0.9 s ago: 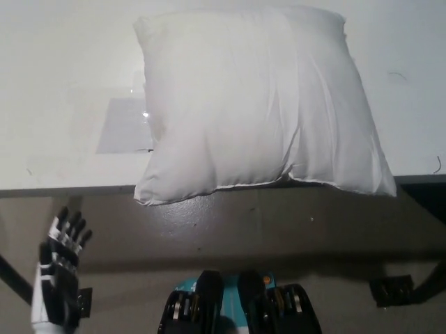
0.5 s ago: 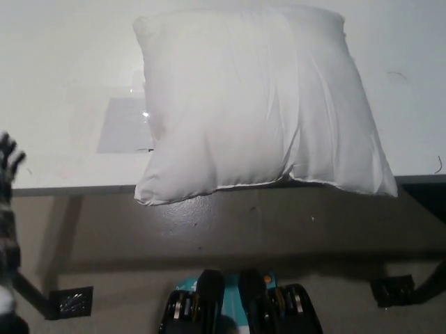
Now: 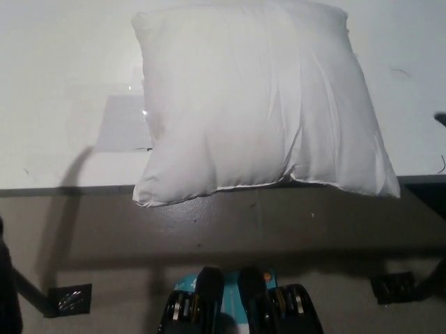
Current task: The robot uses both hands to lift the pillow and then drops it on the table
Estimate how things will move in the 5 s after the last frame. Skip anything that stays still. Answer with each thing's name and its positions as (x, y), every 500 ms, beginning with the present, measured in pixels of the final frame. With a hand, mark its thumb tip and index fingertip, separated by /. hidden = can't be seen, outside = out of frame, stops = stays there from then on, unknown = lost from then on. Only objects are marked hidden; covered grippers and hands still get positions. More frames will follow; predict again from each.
white pillow: (257, 102) (257, 102) (257, 102) (257, 102) (257, 102) (260, 99) (259, 99) (261, 97) (266, 84) (278, 24) (281, 2)
left robot hand: outside outside outside (62, 44)/(71, 56) (98, 80)/(106, 89) (146, 79)/(154, 93) (162, 79)/(171, 94) (171, 82)/(180, 96) (179, 70)/(187, 83) (175, 13)/(185, 15) (171, 0)/(182, 0)
right robot hand: (435, 115)/(445, 70) (380, 46)/(445, 3) (351, 59)/(401, 7) (333, 70)/(373, 22) (335, 75)/(371, 52) (335, 83)/(369, 75) (328, 86)/(361, 86) (328, 89)/(359, 86) (334, 82)/(364, 75) (361, 18)/(393, 14) (369, 1)/(404, 0)

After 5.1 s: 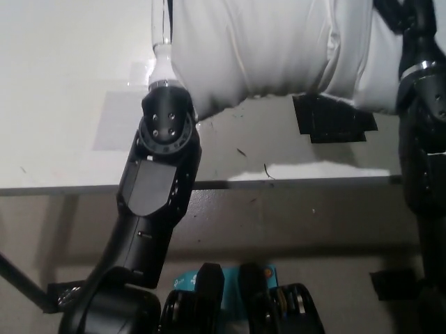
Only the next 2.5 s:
white pillow: (282, 0) (266, 70) (261, 105) stops
left robot hand: (170, 0)/(181, 0) (171, 47)/(180, 61) (150, 80)/(157, 81) (107, 58)/(111, 39) (63, 125)/(70, 95) (78, 236)/(87, 202)
right robot hand: (370, 0)/(405, 0) (336, 68)/(370, 56) (348, 92)/(380, 81) (408, 77)/(435, 51) outside (385, 326)/(431, 266)

